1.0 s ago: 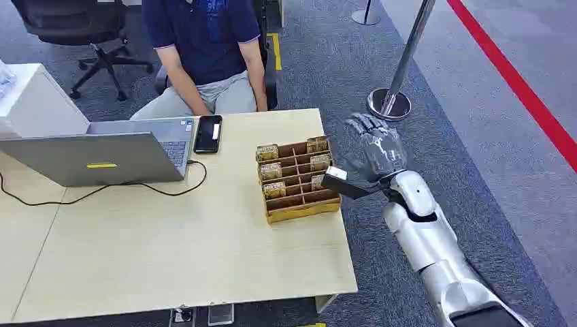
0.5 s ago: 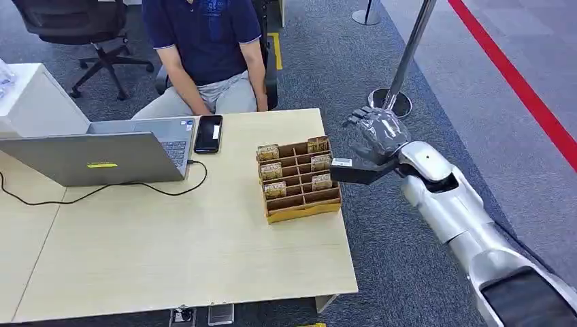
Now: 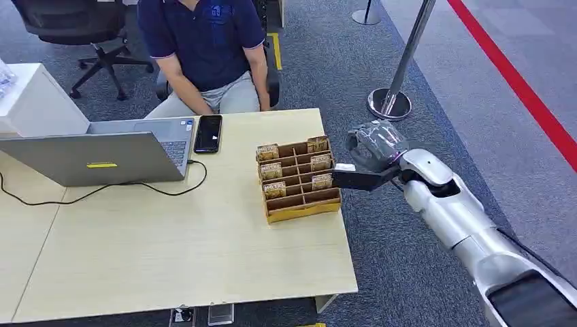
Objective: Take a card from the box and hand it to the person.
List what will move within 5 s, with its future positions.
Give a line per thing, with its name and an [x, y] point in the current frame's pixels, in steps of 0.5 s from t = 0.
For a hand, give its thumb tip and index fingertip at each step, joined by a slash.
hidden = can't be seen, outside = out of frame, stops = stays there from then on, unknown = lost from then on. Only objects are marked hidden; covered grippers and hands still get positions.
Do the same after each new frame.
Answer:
right robot hand: [348, 154]/[348, 145] [343, 178]/[338, 154] [334, 180]/[325, 157] [324, 182]/[314, 160] [322, 182]/[314, 162] [326, 181]/[318, 163] [327, 183]/[321, 168] [325, 186]/[320, 174] [322, 187]/[320, 180] [323, 186]/[320, 177] [324, 182]/[321, 174]

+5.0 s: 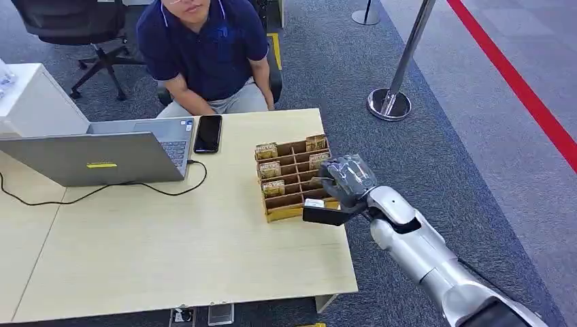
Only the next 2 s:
printed tan card: [322, 179] [313, 156] [305, 132] [301, 120] [301, 115]
right robot hand: [324, 182]/[321, 174] [318, 160]/[316, 151] [313, 137]/[311, 128] [309, 130]/[309, 110] [305, 132]/[308, 94]
human hand on the left: outside outside [314, 112]/[307, 137] [313, 111]/[306, 132] [312, 110]/[304, 122]

